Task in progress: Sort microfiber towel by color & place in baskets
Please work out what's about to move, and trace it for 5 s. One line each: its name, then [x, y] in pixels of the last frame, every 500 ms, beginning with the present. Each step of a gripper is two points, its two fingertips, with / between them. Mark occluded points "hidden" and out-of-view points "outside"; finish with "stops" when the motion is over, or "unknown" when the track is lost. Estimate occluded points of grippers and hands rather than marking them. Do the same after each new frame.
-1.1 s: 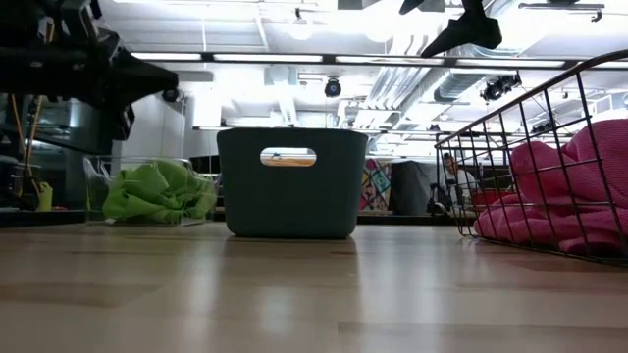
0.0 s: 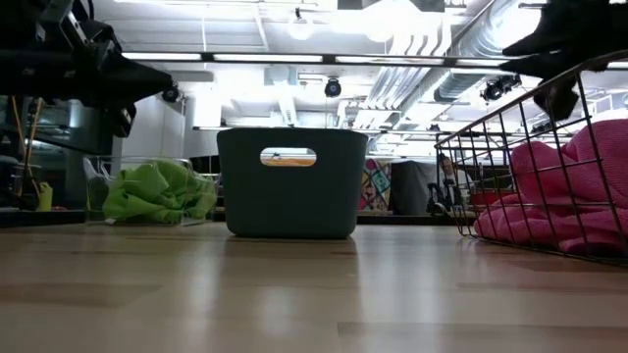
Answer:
robot's right gripper: [502, 55]/[500, 67] [504, 44]/[503, 44] [501, 82]/[501, 82] stops

